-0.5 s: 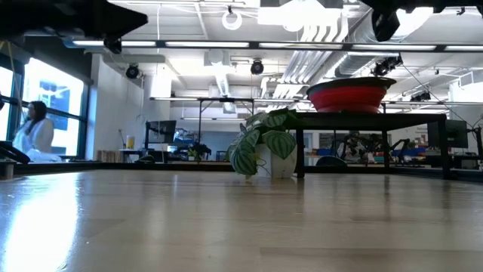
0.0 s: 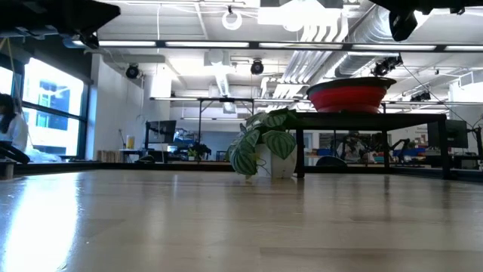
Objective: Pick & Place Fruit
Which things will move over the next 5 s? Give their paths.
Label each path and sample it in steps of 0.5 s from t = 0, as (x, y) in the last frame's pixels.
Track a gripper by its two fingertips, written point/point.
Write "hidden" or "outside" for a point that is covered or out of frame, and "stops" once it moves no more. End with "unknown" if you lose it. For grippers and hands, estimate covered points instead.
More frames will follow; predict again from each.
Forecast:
robot's left gripper: (123, 12)/(123, 12) (121, 24)/(121, 24) (121, 23)/(121, 23) (120, 24)/(120, 24) (120, 24)/(120, 24) (120, 27)/(120, 27) (120, 27)/(120, 27) (120, 27)/(120, 27) (120, 35)/(120, 35) (125, 54)/(125, 54) (121, 72)/(121, 72)
robot's right gripper: outside outside outside (401, 3)/(401, 3) (390, 31)/(390, 31) (398, 41)/(398, 41) (404, 51)/(404, 51) (402, 65)/(402, 65) stops

